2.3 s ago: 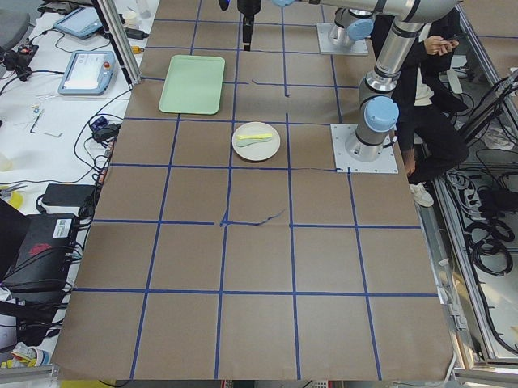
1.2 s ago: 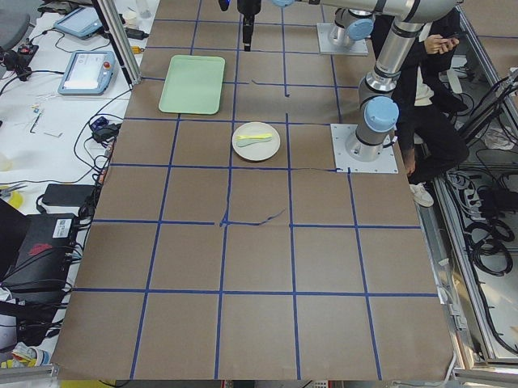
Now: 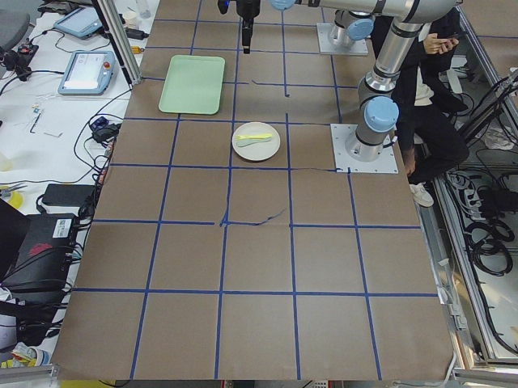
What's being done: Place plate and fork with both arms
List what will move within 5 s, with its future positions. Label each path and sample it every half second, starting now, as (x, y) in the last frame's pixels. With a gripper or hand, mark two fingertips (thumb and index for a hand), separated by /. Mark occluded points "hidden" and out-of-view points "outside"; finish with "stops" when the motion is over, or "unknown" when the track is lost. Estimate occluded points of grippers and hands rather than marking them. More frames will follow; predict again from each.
round white plate: (256, 141) (256, 141) (255, 141) (253, 138) (251, 135) (226, 119) (190, 98) (184, 85) (186, 83) (188, 83) (191, 84)
yellow plastic fork: (254, 137) (254, 137) (254, 136) (252, 133) (250, 131) hidden hidden hidden hidden hidden (189, 84)
pale green spoon: (253, 142) (253, 142) (253, 142) hidden hidden hidden hidden hidden hidden hidden (191, 89)
right gripper: (246, 53)/(246, 48) (250, 111)/(250, 105) (252, 154)/(252, 148) (250, 156)/(250, 151) (248, 159)/(248, 155) (223, 143)/(223, 140) (188, 119)/(188, 116) (178, 103)/(179, 101) (180, 100)/(180, 97) (183, 99)/(184, 95) (187, 99)/(188, 94)

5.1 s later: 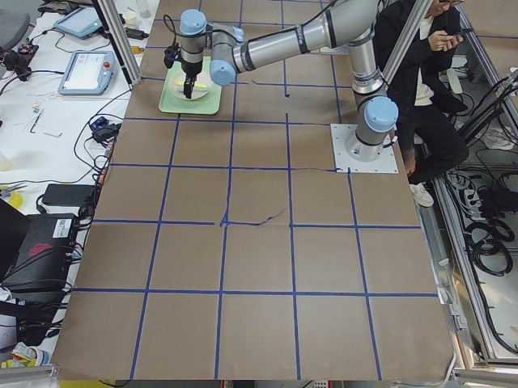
yellow plastic fork: (189, 84) (189, 84) (189, 84) (189, 84) (189, 84) (189, 84) (189, 84) (189, 80) (189, 73) (195, 68) (200, 64)
right gripper: (188, 99)/(189, 94) (206, 84)/(206, 79) (223, 70)/(223, 65) (234, 62)/(234, 57) (234, 63)/(234, 59) stops
left gripper: outside outside outside outside (197, 63)/(197, 60) (195, 73)/(195, 70) (193, 83)/(193, 80) (193, 82)/(193, 79) (194, 74)/(194, 72) (199, 70)/(199, 67) (204, 66)/(204, 63)
human hand on the left: (447, 33)/(455, 38) (455, 39)/(462, 45) (462, 44)/(470, 52) (475, 53)/(481, 63) (486, 63)/(492, 73) (491, 70)/(497, 81) (495, 77)/(502, 88) (497, 79)/(503, 91) (498, 79)/(503, 91) (501, 84)/(508, 95) (505, 88)/(512, 99)
human hand on the right: (455, 35)/(462, 39) (459, 43)/(465, 48) (463, 52)/(468, 58) (467, 63)/(469, 70) (472, 68)/(474, 74) (479, 63)/(482, 67) (486, 57)/(490, 61) (492, 52)/(496, 55) (496, 47)/(500, 51) outside outside

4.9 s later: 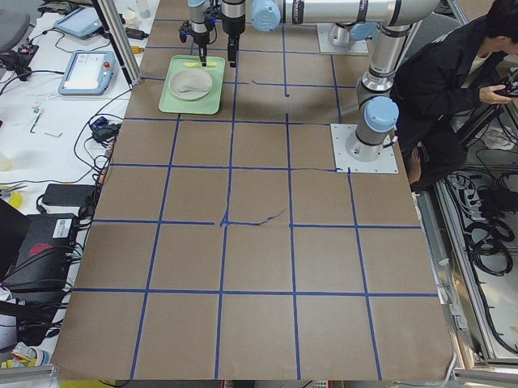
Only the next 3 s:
human hand on the left: (504, 87)/(512, 99) (509, 90)/(514, 101) (514, 93)/(516, 103) (516, 96)/(516, 106) (514, 99)/(515, 110) (510, 101)/(513, 115) (507, 103)/(512, 118)

